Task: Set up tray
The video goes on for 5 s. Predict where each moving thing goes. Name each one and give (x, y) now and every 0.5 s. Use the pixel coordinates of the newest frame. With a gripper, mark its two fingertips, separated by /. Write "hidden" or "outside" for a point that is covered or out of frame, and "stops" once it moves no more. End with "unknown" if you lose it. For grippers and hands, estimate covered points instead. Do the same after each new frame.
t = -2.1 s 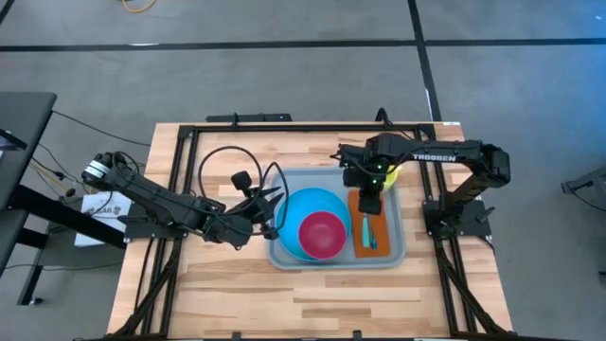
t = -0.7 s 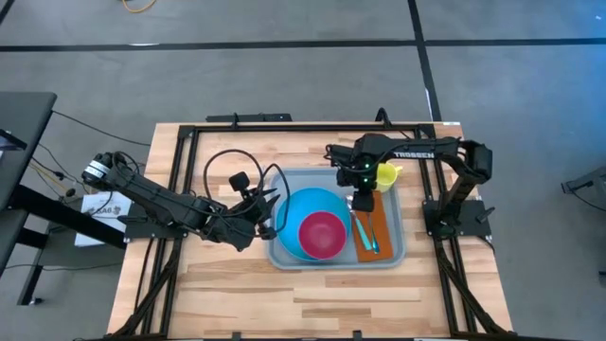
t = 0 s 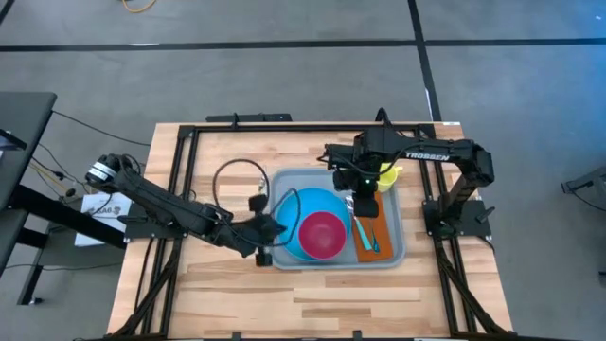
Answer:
pink bowl: (322, 235) (322, 235) (319, 231) (302, 220) (293, 216) (293, 215) (298, 216) (302, 217) (305, 218) stops
robot's left gripper: (287, 226)/(287, 227) (330, 252)/(330, 252) (344, 254)/(344, 254) (336, 239)/(336, 239) (313, 231)/(313, 231) (260, 209)/(260, 209) (262, 213)/(262, 213) (282, 212)/(282, 212) (284, 214)/(284, 214) (263, 208)/(263, 209) (256, 201)/(259, 207)

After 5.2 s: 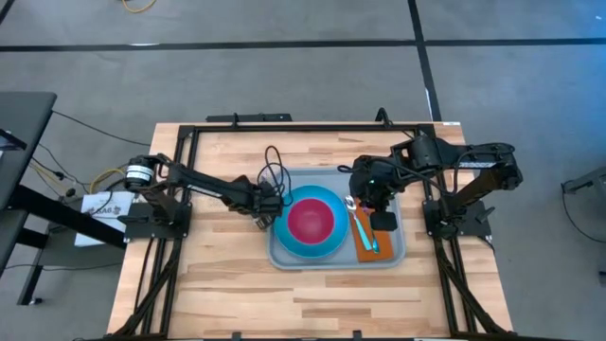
silver knife: (259, 194) (251, 194) (247, 196) (246, 196) (245, 197) (249, 200) (248, 203) (249, 203) (246, 198) (238, 187) (256, 183)
robot's left gripper: (255, 199)/(259, 205) (249, 198)/(252, 204) (239, 198)/(243, 204) (237, 200)/(241, 205) (241, 203)/(242, 204) (244, 184)/(244, 184) (240, 205)/(241, 206) (243, 209)/(247, 214) (240, 209)/(242, 212) (230, 202)/(231, 203) (244, 199)/(245, 200)
robot's right gripper: (361, 206)/(361, 206) (361, 206)/(361, 206) (361, 206)/(361, 206) (361, 206)/(361, 206) (356, 206)/(356, 206) (343, 196)/(343, 195) (343, 196)/(343, 193) (345, 196)/(344, 194) (345, 196)/(345, 194) (345, 196)/(344, 194) (327, 193)/(327, 191)

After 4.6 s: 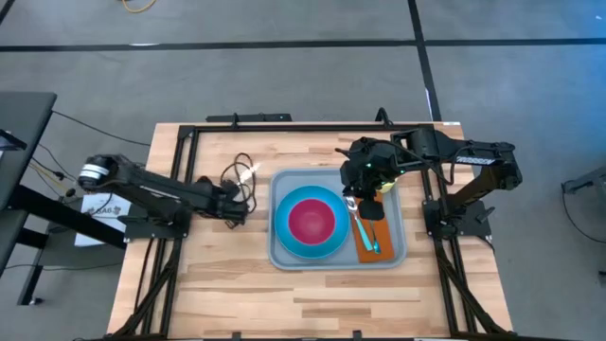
silver knife: (237, 185) (260, 181) (269, 176) (269, 172) (261, 170) (263, 170) (263, 168) (260, 167) (257, 165) (257, 165) (270, 165)
robot's left gripper: (225, 199)/(225, 200) (250, 196)/(251, 197) (265, 184)/(266, 184) (264, 180)/(265, 181) (258, 174)/(259, 175) (260, 175)/(261, 176) (261, 174)/(262, 175) (258, 170)/(259, 170) (255, 168)/(256, 169) (254, 168)/(258, 170) (251, 170)/(257, 174)
robot's right gripper: (345, 196)/(344, 194) (324, 191)/(324, 189) (294, 184)/(295, 181) (277, 171)/(279, 165) (270, 169)/(273, 159) (268, 159)/(271, 149) (270, 145)/(274, 137) (257, 148)/(259, 143) (257, 144)/(258, 144) (258, 143)/(258, 143) (260, 148)/(260, 148)

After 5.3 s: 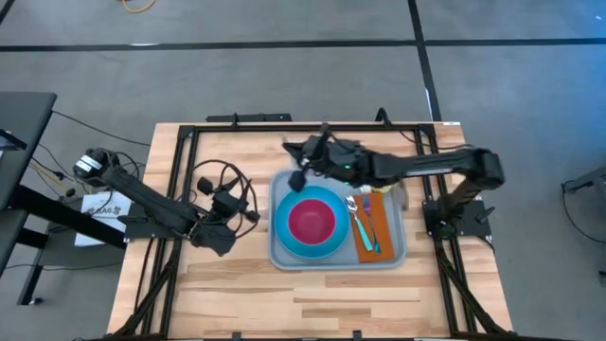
silver knife: (291, 165) (334, 193) (377, 221) (387, 235) (387, 235) (387, 234) (382, 234) stops
robot's right gripper: (281, 145)/(281, 145) (357, 171)/(357, 171) (375, 205)/(376, 205) (382, 216)/(382, 216) (381, 216)/(381, 216) (381, 215)/(381, 215) (376, 217)/(378, 217) (373, 217)/(378, 215) (374, 221)/(379, 219) stops

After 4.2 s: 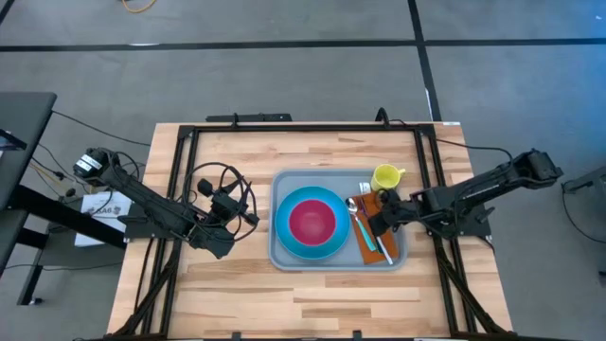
robot's left gripper: (245, 177)/(251, 181) (245, 177)/(252, 182) (246, 177)/(252, 182) (246, 178)/(253, 182) (237, 174)/(244, 179) (193, 143)/(199, 148) (208, 167)/(211, 172) (219, 180)/(219, 187) (226, 184)/(227, 190) (227, 174)/(228, 180) (231, 173)/(233, 179)
robot's right gripper: (372, 223)/(376, 220) (370, 223)/(375, 221) (373, 224)/(376, 221) (379, 220)/(380, 219) (379, 194)/(379, 194) (395, 188)/(395, 187) (406, 202)/(406, 202) (435, 198)/(435, 198) (416, 226)/(416, 226) (395, 209)/(394, 209) (383, 199)/(383, 199)

